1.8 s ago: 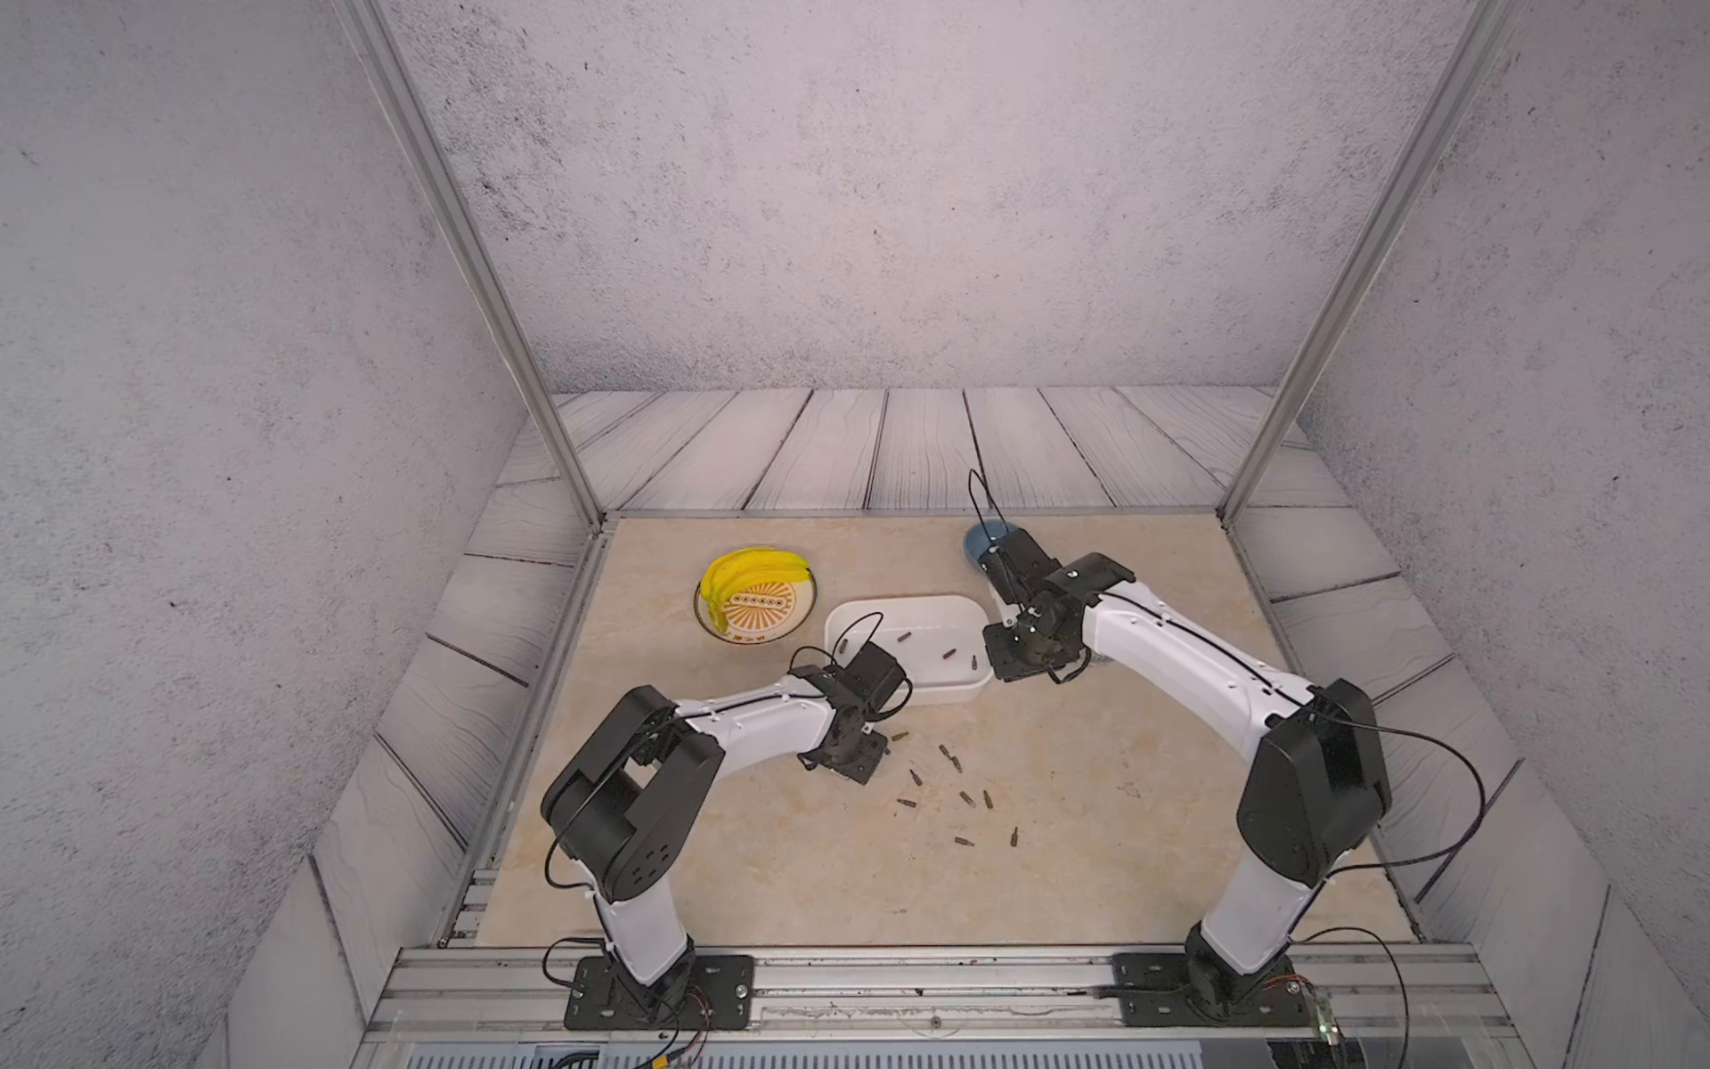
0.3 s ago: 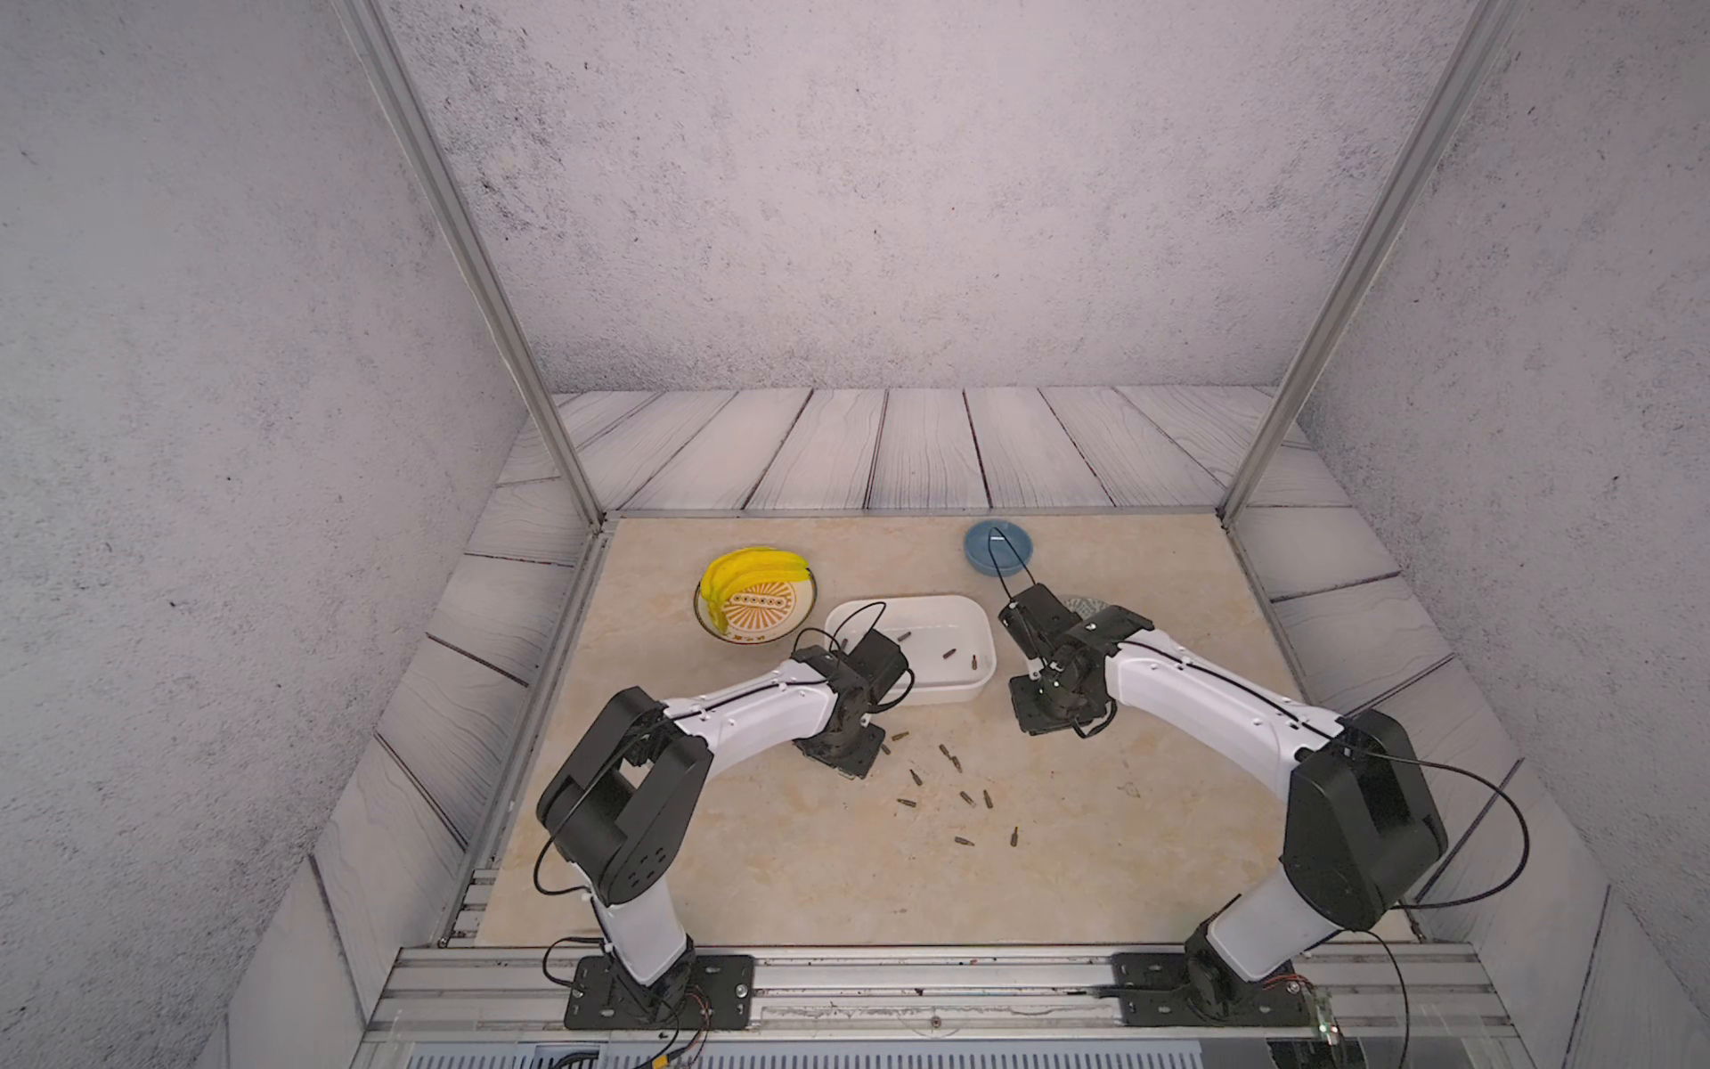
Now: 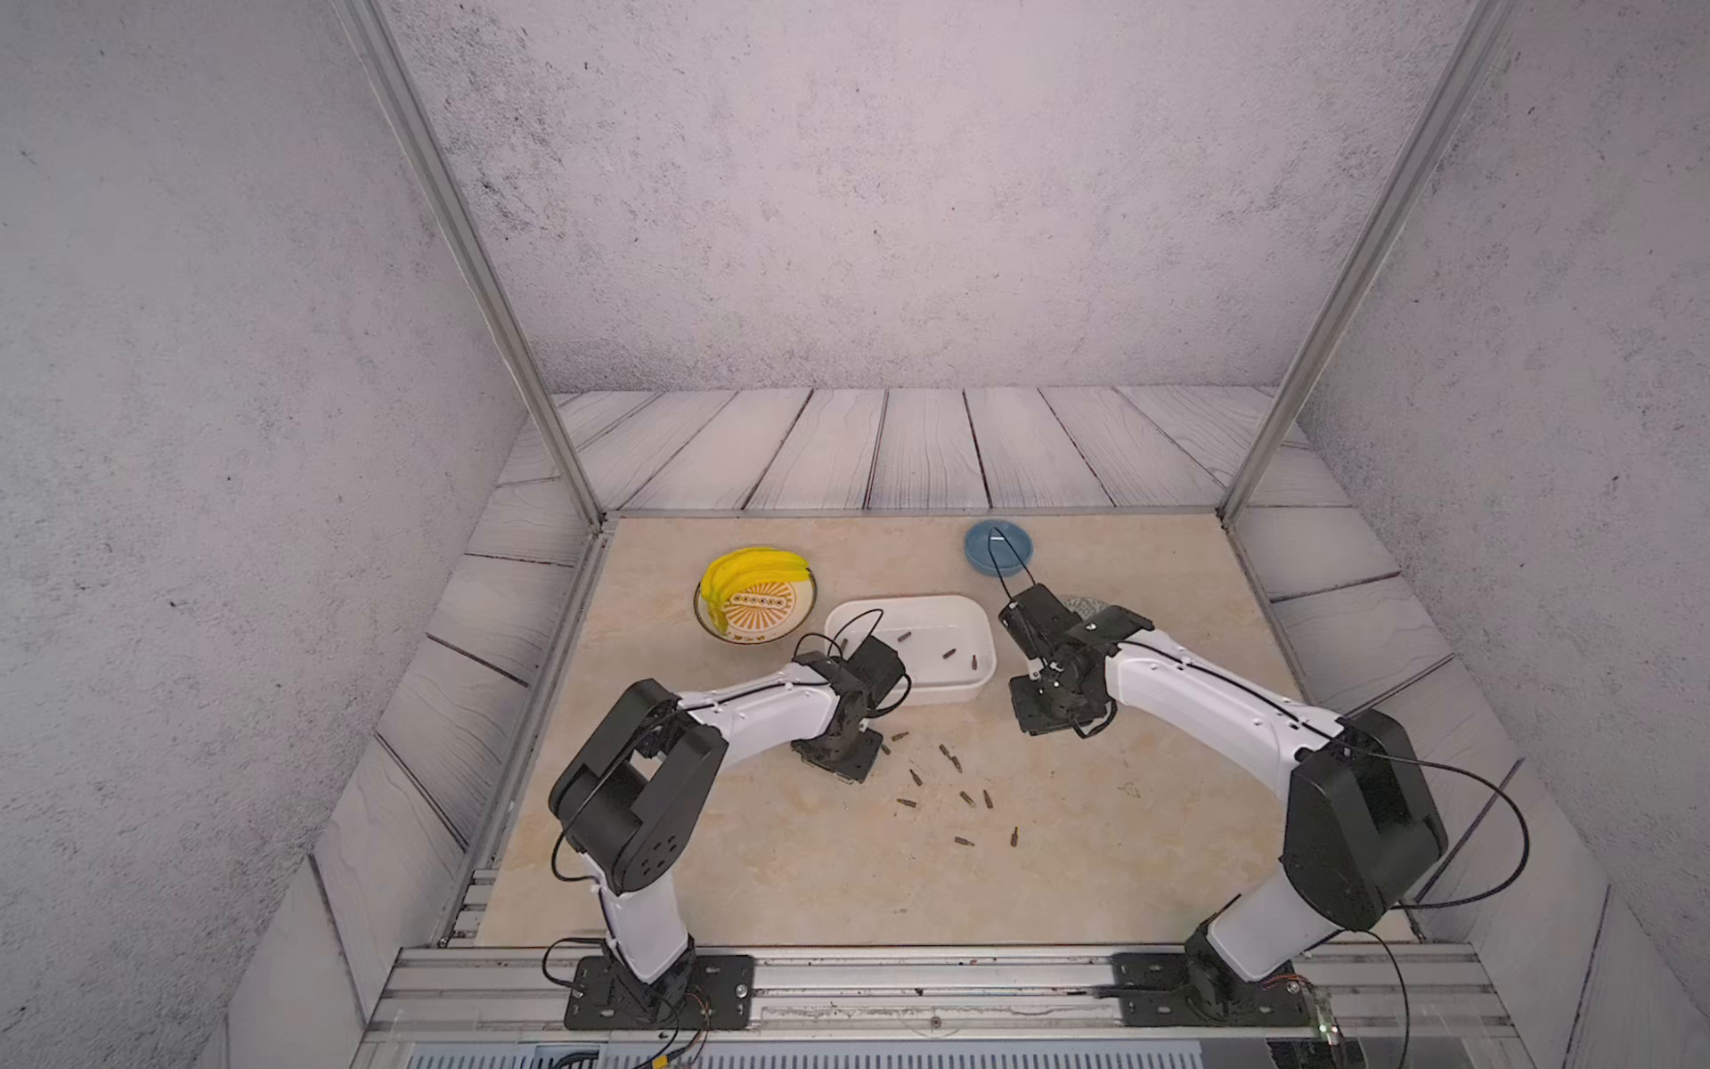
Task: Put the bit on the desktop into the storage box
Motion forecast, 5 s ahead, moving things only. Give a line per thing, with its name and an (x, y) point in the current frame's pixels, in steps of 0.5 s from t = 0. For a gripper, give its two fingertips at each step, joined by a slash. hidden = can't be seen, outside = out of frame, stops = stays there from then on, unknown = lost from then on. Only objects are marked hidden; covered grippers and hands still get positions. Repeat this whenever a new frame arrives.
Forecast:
robot's left gripper: (830, 761)/(848, 769) (838, 760)/(850, 765) (844, 761)/(848, 763) (839, 752)/(843, 753) (896, 640)/(898, 641) (878, 671)/(897, 679) (843, 694)/(871, 706) (833, 704)/(862, 715) (831, 711)/(861, 722) (828, 722)/(858, 733) (827, 733)/(856, 744)
robot's right gripper: (1032, 720)/(1053, 716) (1032, 720)/(1054, 716) (1033, 717)/(1055, 714) (1033, 717)/(1055, 714) (1034, 743)/(1055, 740) (1022, 792)/(1043, 787) (1007, 816)/(1028, 811) (1008, 833)/(1031, 828) (1010, 842)/(1031, 837) (1009, 844)/(1020, 842) (1011, 845)/(1016, 844)

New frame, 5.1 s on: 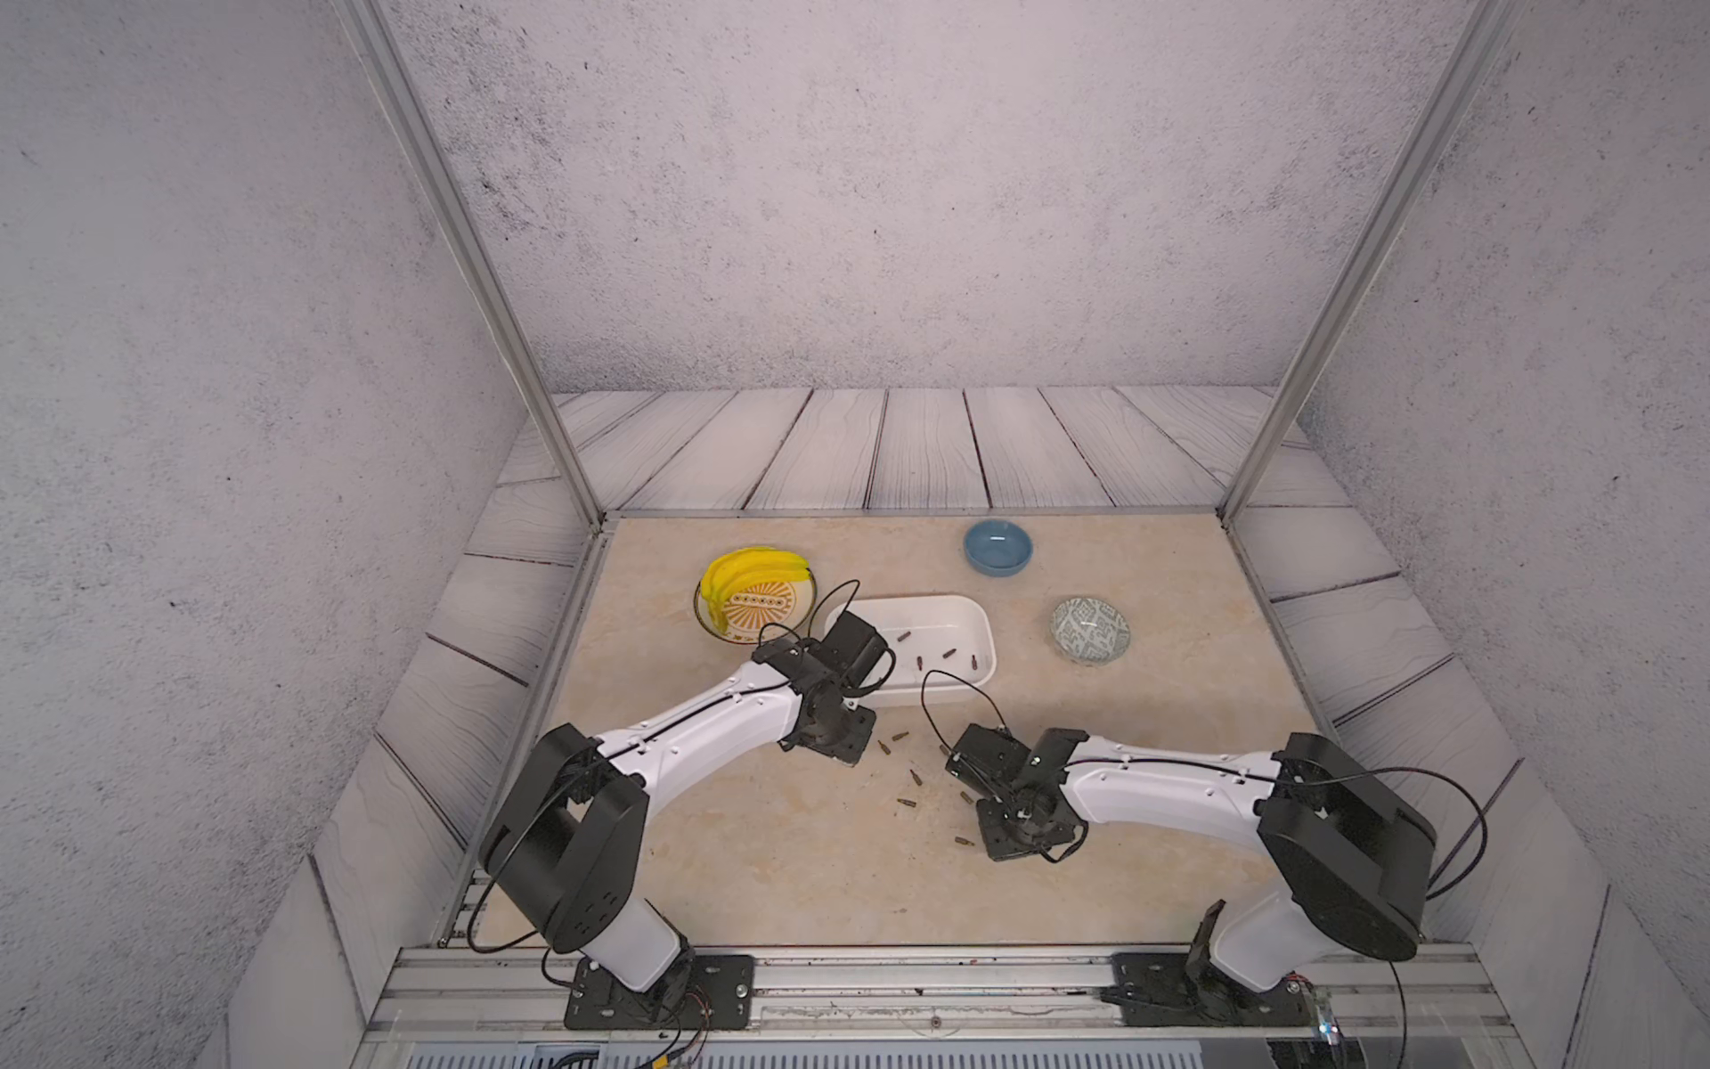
robot's left gripper: (826, 735)/(855, 747) (830, 756)/(859, 769) (832, 767)/(860, 779) (850, 777)/(878, 791) (864, 797)/(891, 813) (882, 795)/(908, 812) (891, 795)/(916, 812) (902, 797)/(916, 807) (908, 802)/(912, 804) (906, 799)/(909, 802) (903, 724)/(906, 726)
robot's right gripper: (1012, 845)/(1016, 844) (1014, 820)/(1017, 820) (997, 681)/(1000, 681) (963, 656)/(965, 655) (946, 666)/(965, 660) (983, 633)/(1007, 629) (1012, 625)/(1038, 621) (1026, 622)/(1053, 618) (1054, 671)/(1081, 667) (1058, 726)/(1085, 723) (1045, 736)/(1070, 734)

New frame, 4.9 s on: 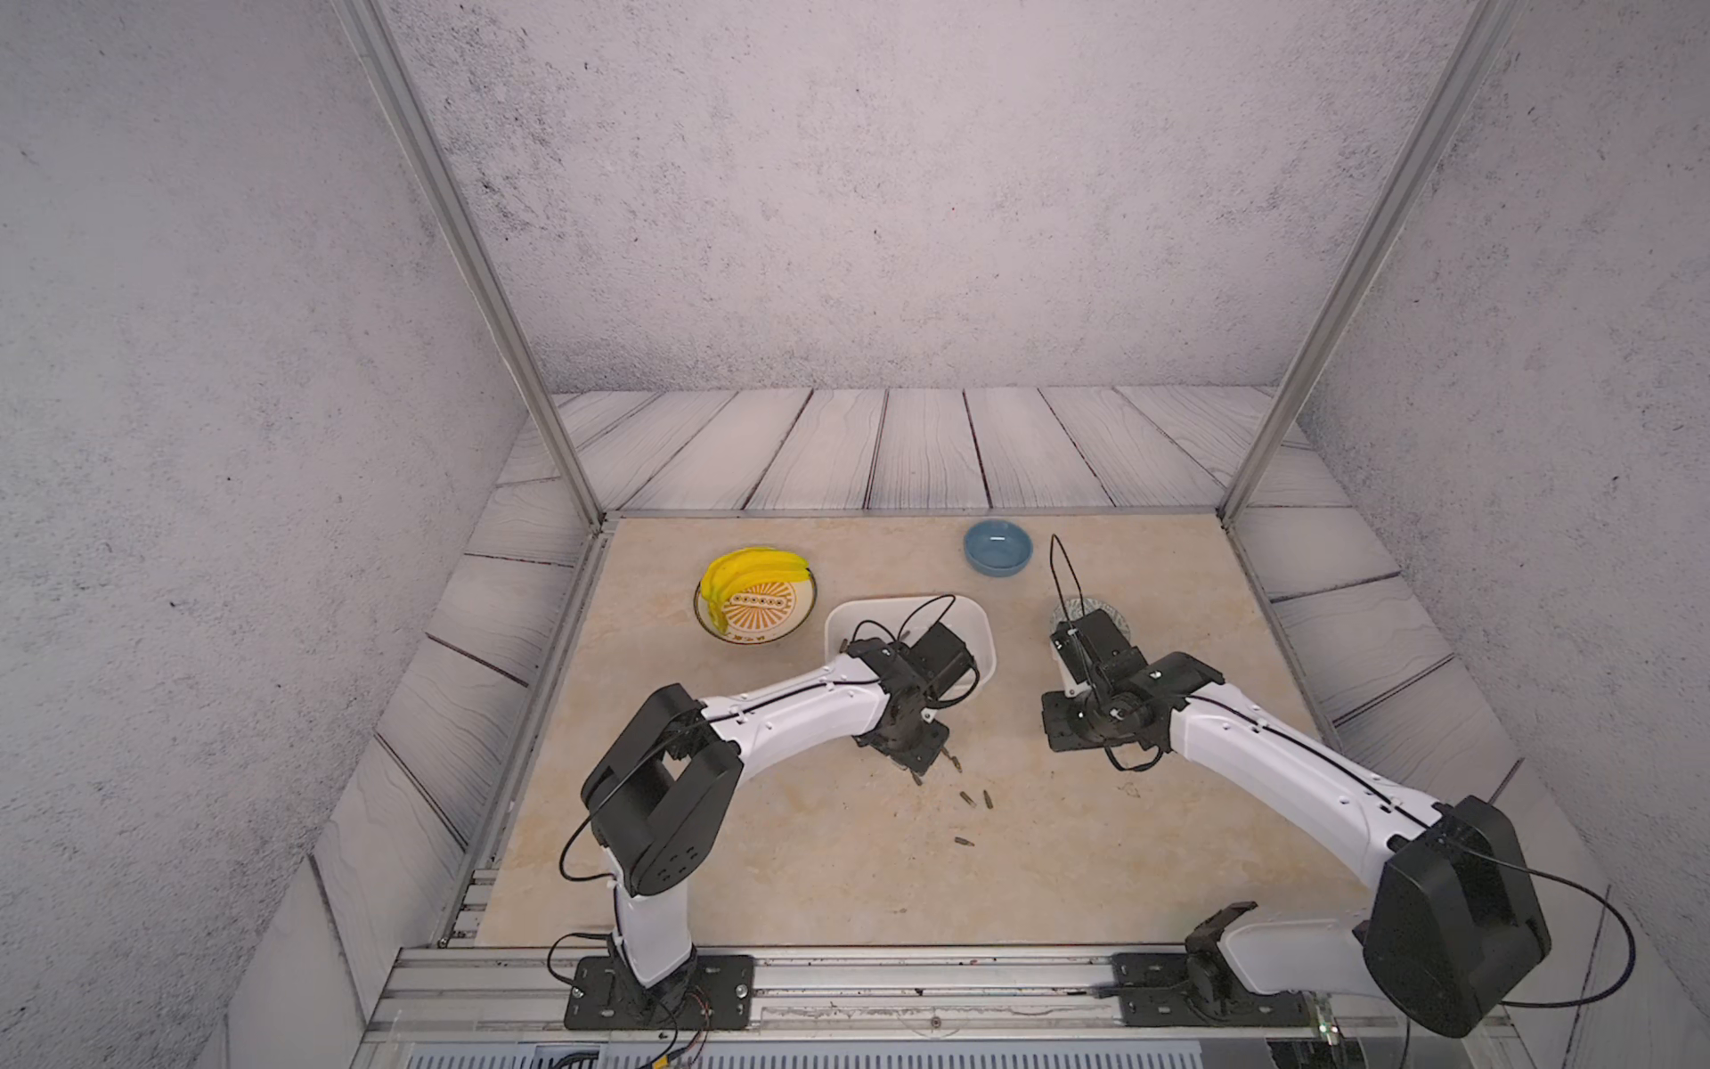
small dark metal bit: (986, 799) (986, 799) hidden hidden hidden hidden hidden hidden hidden hidden (965, 633)
robot's left gripper: (906, 750)/(909, 752) (886, 636)/(888, 637) (879, 663)/(887, 666) (853, 674)/(877, 683) (839, 689)/(864, 698) (827, 712)/(853, 720) (821, 730)/(847, 738) (821, 734)/(847, 741) (838, 761)/(863, 770) (878, 791)/(903, 806) (945, 823)/(965, 844)
robot's right gripper: (1048, 728)/(1073, 726) (1021, 755)/(1045, 751) (989, 795)/(1013, 786) (981, 806)/(1001, 797) (983, 808)/(999, 801) (984, 806)/(991, 803) (986, 804)/(988, 803) (991, 766)/(993, 765) (961, 638)/(962, 637) (983, 650)/(1017, 643) (1039, 633)/(1076, 631)

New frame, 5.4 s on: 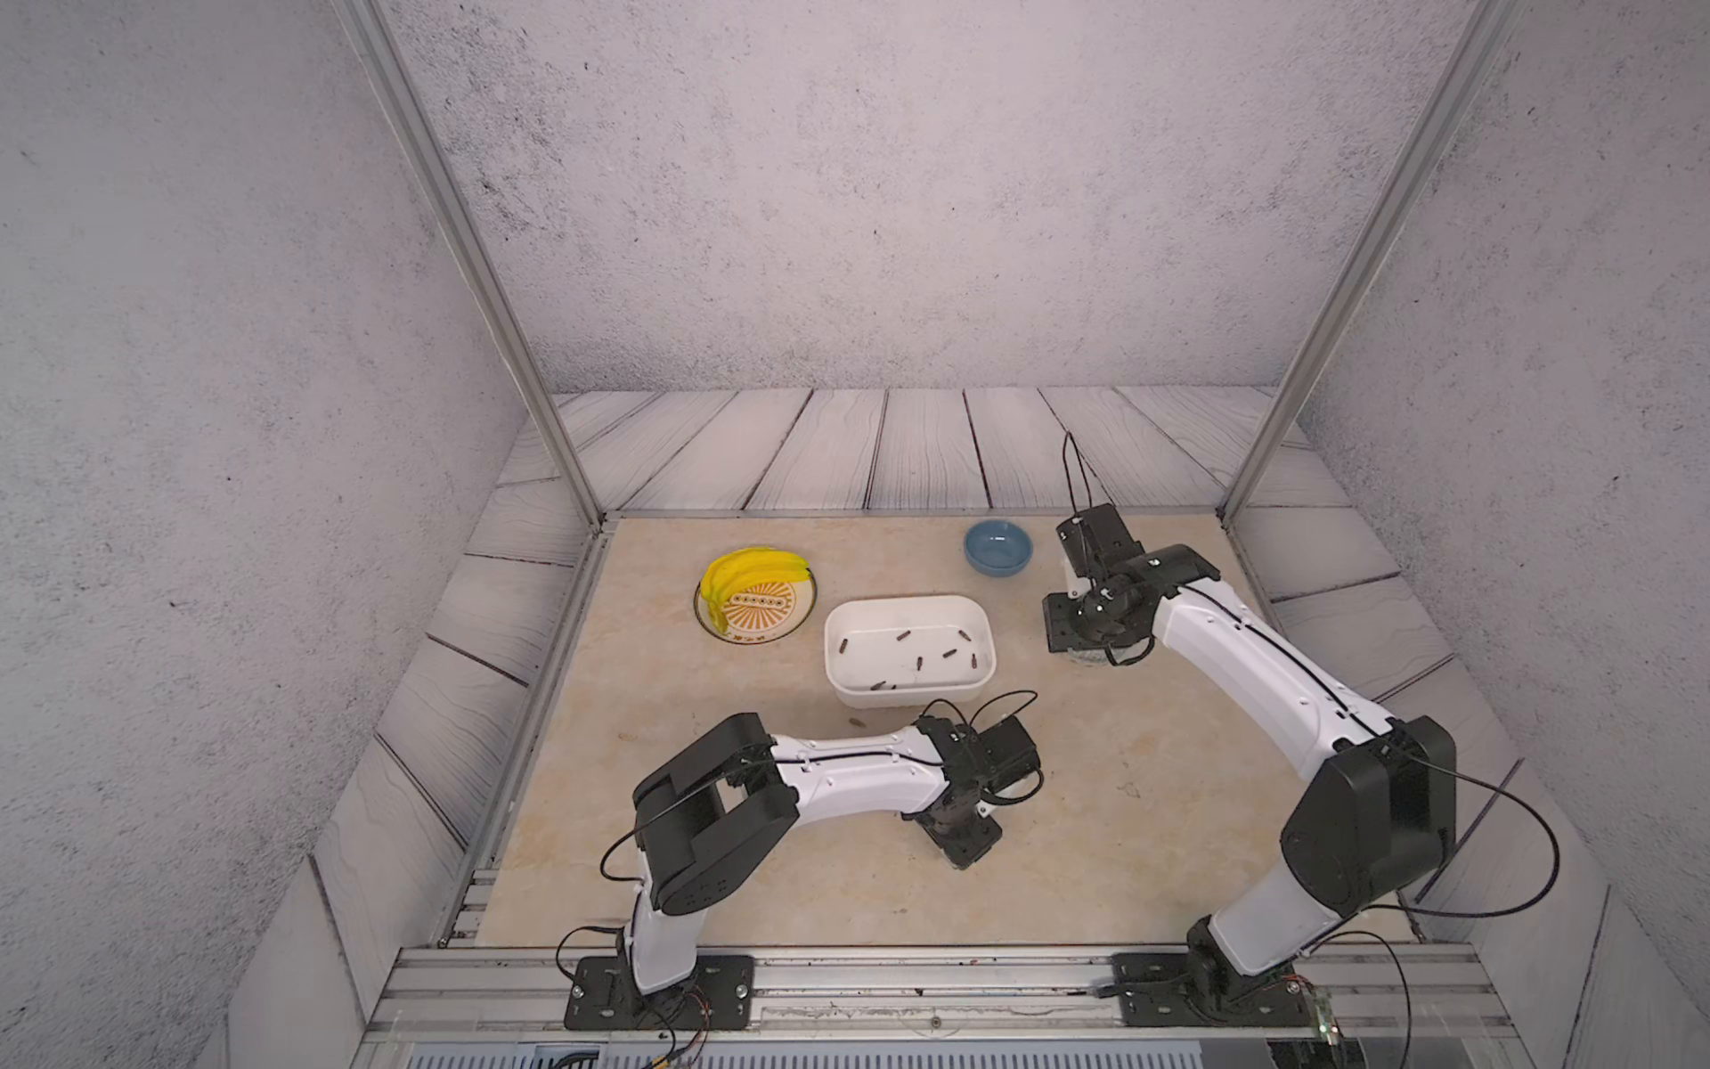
robot's left gripper: (950, 833)/(968, 854) (951, 833)/(969, 854) (954, 834)/(967, 850) (955, 836)/(960, 842) (955, 833)/(958, 837) (944, 773)/(947, 776) (898, 645)/(901, 646) (868, 657)/(882, 662) (841, 661)/(866, 669) (826, 709)/(851, 715) (844, 693)/(868, 699)
robot's right gripper: (1050, 634)/(1087, 632) (1055, 635)/(1093, 633) (1057, 640)/(1094, 638) (1061, 640)/(1098, 638) (1061, 652)/(1099, 651) (1062, 666)/(1099, 664) (1046, 703)/(1082, 700) (985, 768)/(1019, 756) (968, 789)/(1000, 773) stops

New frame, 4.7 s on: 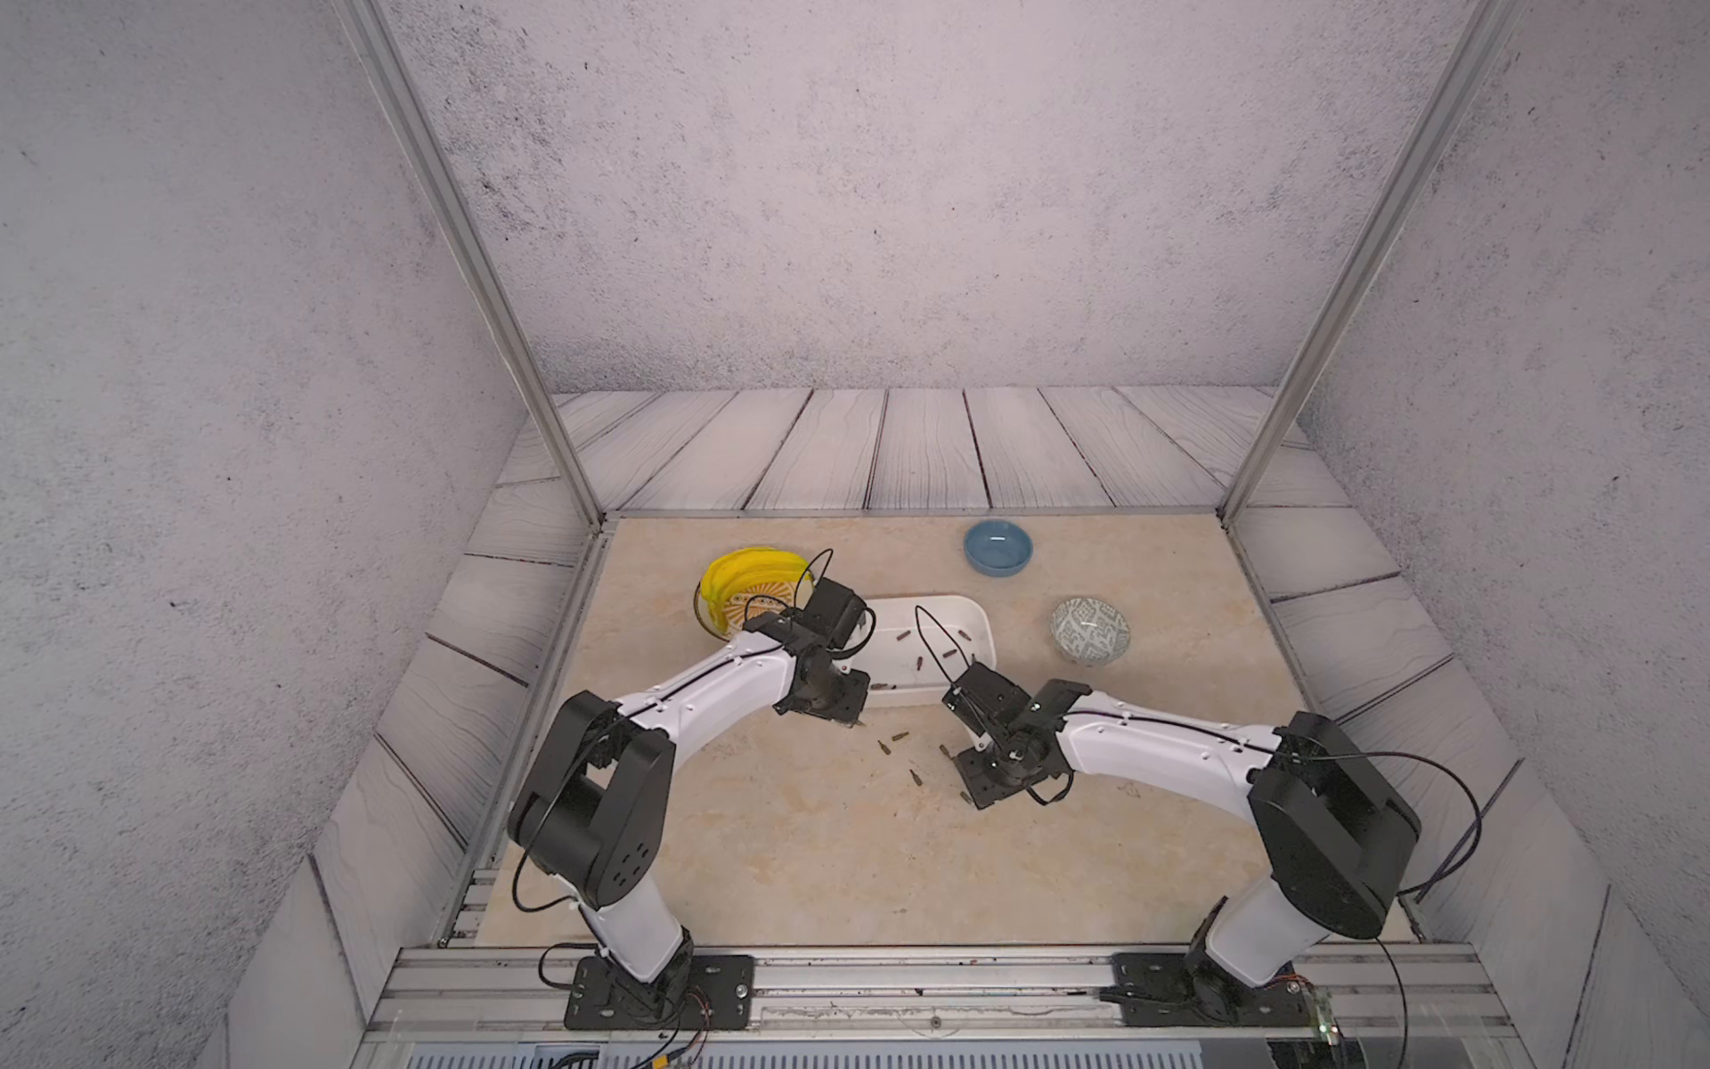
robot's left gripper: (831, 705)/(856, 711) (846, 693)/(869, 699) (826, 709)/(863, 720) (833, 709)/(870, 720) (838, 712)/(873, 723) (843, 716)/(871, 725) (851, 716)/(866, 722) (850, 718)/(865, 723) (837, 733)/(852, 738) (847, 684)/(863, 689) (879, 643)/(894, 649)

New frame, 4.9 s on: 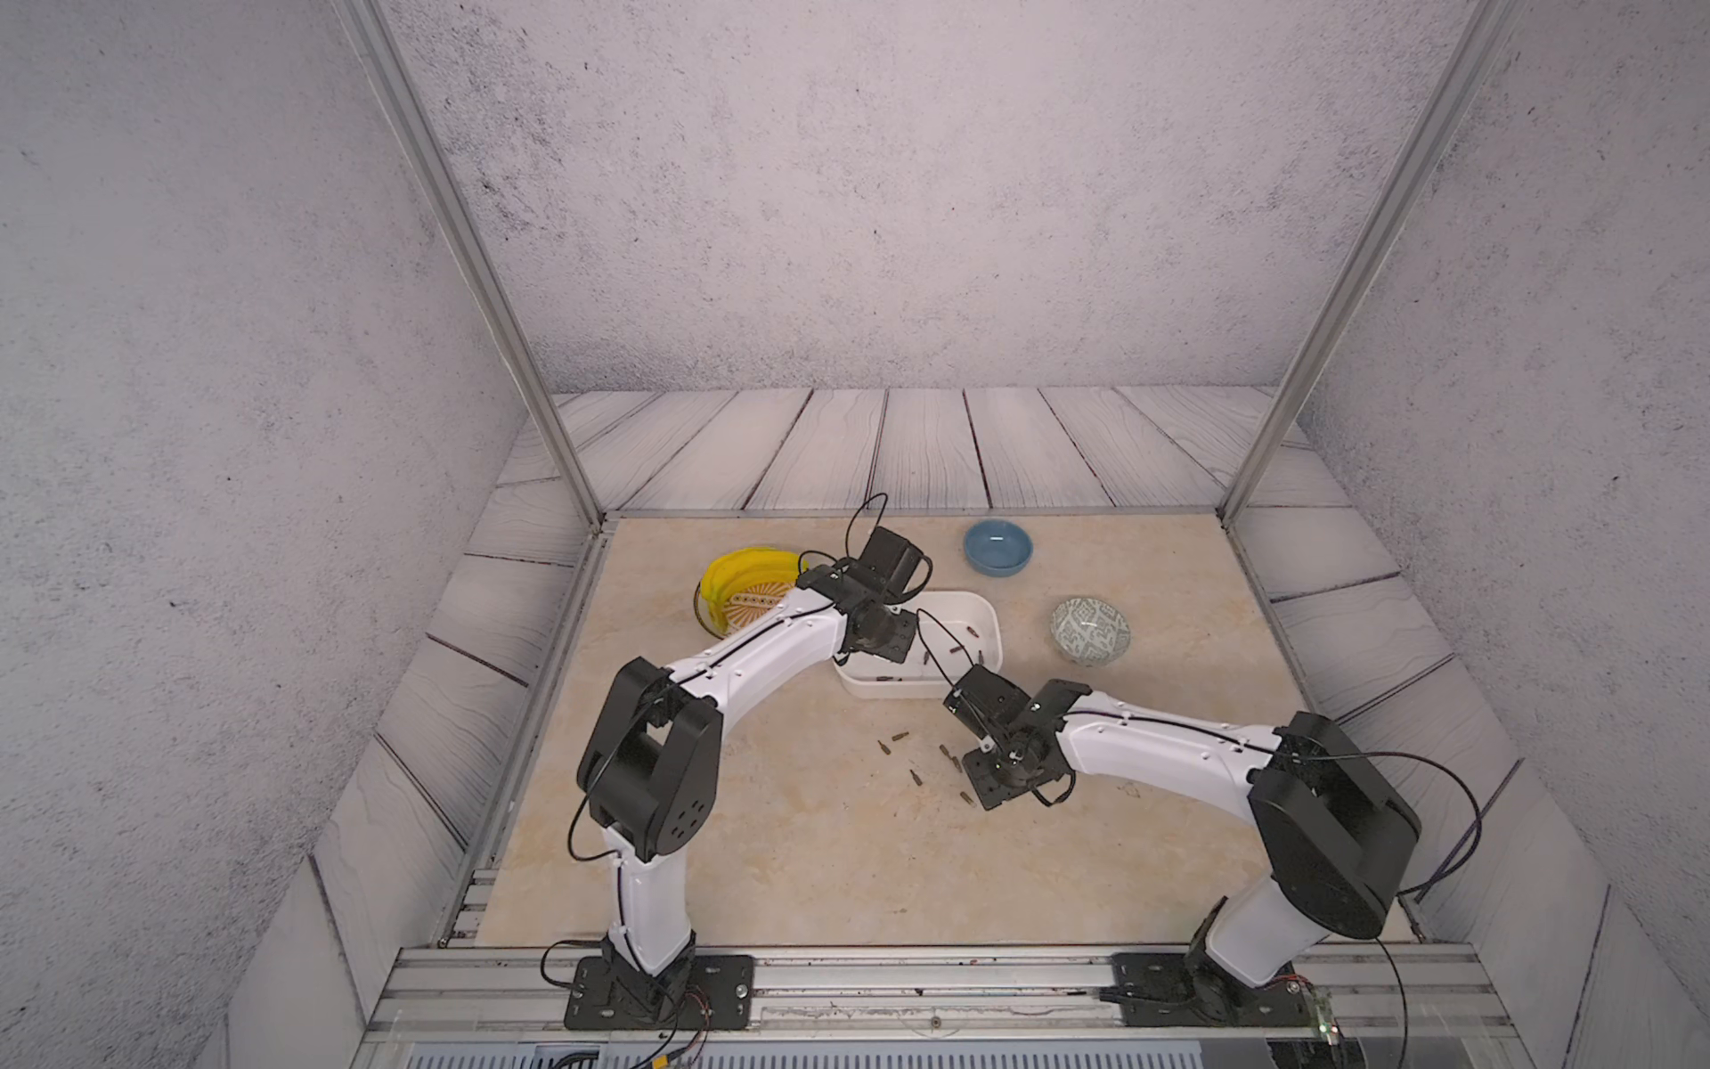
robot's left gripper: (878, 633)/(893, 638) (872, 661)/(900, 671) (867, 629)/(900, 640) (840, 672)/(873, 683) (817, 694)/(852, 704) (810, 717)/(845, 727) (807, 740)/(841, 749) (827, 762)/(861, 772) (842, 770)/(875, 780) (882, 764)/(914, 778) (902, 769)/(933, 784)
robot's right gripper: (981, 788)/(1013, 773) (982, 791)/(1014, 777) (972, 801)/(1002, 786) (957, 813)/(984, 799) (959, 805)/(977, 795) (963, 802)/(967, 800) (967, 794)/(969, 793) (961, 672)/(962, 671) (962, 672)/(969, 669) (970, 657)/(1000, 646) (1004, 664)/(1037, 653)

